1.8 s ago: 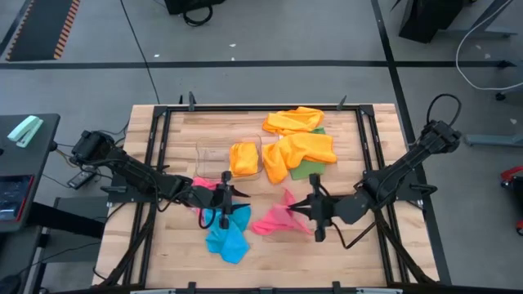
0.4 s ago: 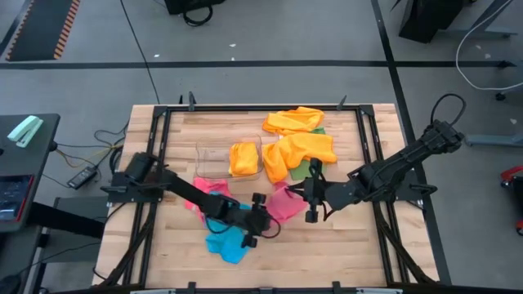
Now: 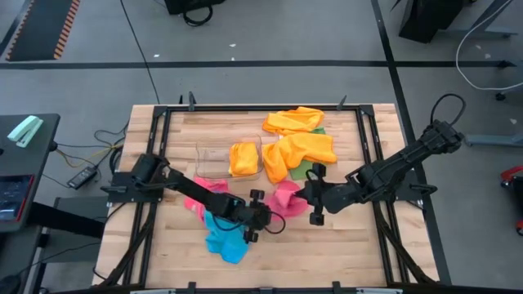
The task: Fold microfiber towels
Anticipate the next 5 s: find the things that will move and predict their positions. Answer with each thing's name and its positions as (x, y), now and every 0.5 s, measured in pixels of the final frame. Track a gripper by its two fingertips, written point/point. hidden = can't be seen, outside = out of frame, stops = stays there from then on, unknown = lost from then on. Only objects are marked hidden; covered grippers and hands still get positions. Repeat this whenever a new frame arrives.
pink microfiber towel: (282, 203) (276, 211) (268, 209) (267, 209) (267, 208) (269, 212) (285, 233) (296, 276) (291, 216) (287, 228) (289, 248)
robot's left gripper: (268, 213)/(267, 220) (246, 214)/(245, 216) (234, 204)/(233, 208) (263, 217)/(260, 228) (263, 220)/(261, 228) (263, 224)/(263, 225) (262, 225)/(262, 226) (259, 267)/(258, 269) (277, 203)/(277, 203) (267, 224)/(266, 225) (259, 250)/(259, 250)
robot's right gripper: (294, 195)/(294, 194) (304, 210)/(304, 210) (302, 214)/(302, 214) (300, 207)/(300, 207) (300, 207)/(300, 206) (302, 210)/(302, 210) (317, 234)/(317, 234) (341, 268)/(341, 268) (310, 194)/(310, 194) (314, 213)/(314, 212) (324, 267)/(324, 267)

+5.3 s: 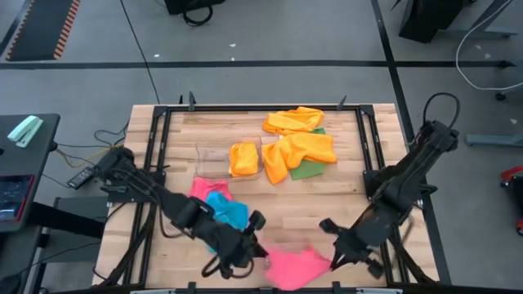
pink microfiber towel: (295, 268) (297, 197) (288, 183) (285, 228) stops
robot's left gripper: (268, 255)/(268, 256) (287, 179)/(287, 180) (273, 209)/(273, 209) (259, 245)/(258, 246) (260, 250)/(259, 251) (267, 230)/(265, 235) (250, 251)/(249, 253) stops
robot's right gripper: (332, 271)/(332, 271) (309, 174)/(309, 174) (313, 196)/(313, 196) (321, 242)/(321, 241) (328, 251)/(326, 242) (298, 228)/(297, 219) (277, 228)/(275, 220) (275, 222)/(274, 218) (275, 221)/(275, 218) (279, 220)/(276, 211) (275, 217)/(272, 210)

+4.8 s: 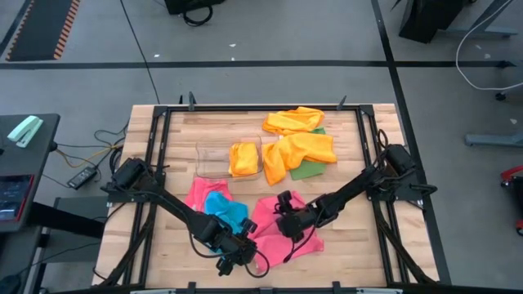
pink microfiber towel: (285, 229) (285, 229) (285, 228) (285, 227) (284, 226) (284, 225) (284, 225) (284, 225) (290, 225) (293, 222) (295, 220)
robot's right gripper: (276, 220)/(274, 213) (274, 216)/(271, 209) (278, 212)/(275, 207) (275, 216)/(272, 209) (274, 208)/(272, 204) (273, 207)/(271, 204) (270, 206)/(269, 204) (270, 205)/(270, 205) (284, 191)/(284, 191) (296, 183)/(296, 183) (300, 182)/(299, 181)

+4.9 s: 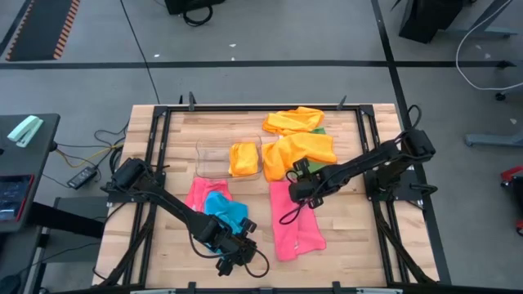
robot's right gripper: (299, 181)/(299, 181) (302, 184)/(301, 181) (301, 205)/(298, 197) (300, 261)/(295, 253) (291, 255)/(287, 247) (290, 254)/(286, 247) (288, 252)/(286, 250) (287, 259)/(283, 253) stops

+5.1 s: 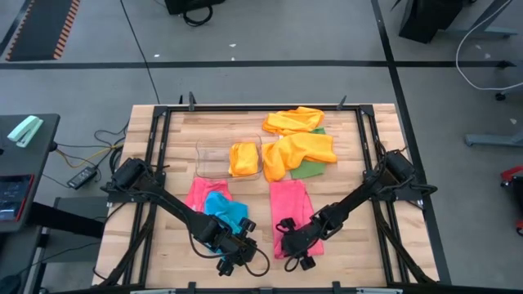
robot's left gripper: (249, 251)/(249, 251) (249, 251)/(249, 251) (249, 251)/(249, 251) (249, 250)/(249, 252) (249, 250)/(248, 251) (249, 250)/(249, 251) (249, 250)/(249, 251) (255, 243)/(255, 244) (274, 238)/(273, 240) (286, 228)/(286, 231) (271, 235)/(270, 237)
robot's right gripper: (284, 256)/(282, 250) (283, 255)/(281, 249) (282, 252)/(282, 250) (283, 251)/(283, 251) (290, 247)/(290, 247) (311, 241)/(311, 241) (323, 247)/(323, 247) (331, 259)/(331, 259) (327, 256)/(325, 250) (323, 245)/(321, 236) (306, 212)/(305, 205)

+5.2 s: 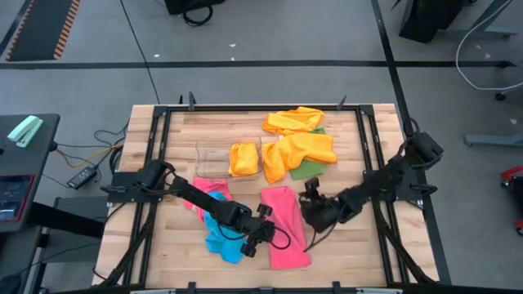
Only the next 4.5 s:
robot's left gripper: (267, 236)/(266, 237) (267, 235)/(266, 237) (267, 235)/(267, 237) (267, 235)/(267, 236) (267, 235)/(267, 236) (267, 235)/(267, 237) (267, 236)/(266, 238) (264, 244)/(261, 248) (268, 242)/(265, 247) (266, 238)/(264, 242)
robot's right gripper: (301, 201)/(299, 193) (297, 193)/(295, 187) (295, 192)/(293, 185) (294, 193)/(293, 191) (292, 191)/(292, 191) (290, 183)/(290, 183) (292, 184)/(291, 181) (299, 192)/(297, 182) (297, 256)/(292, 246) (301, 268)/(294, 258)

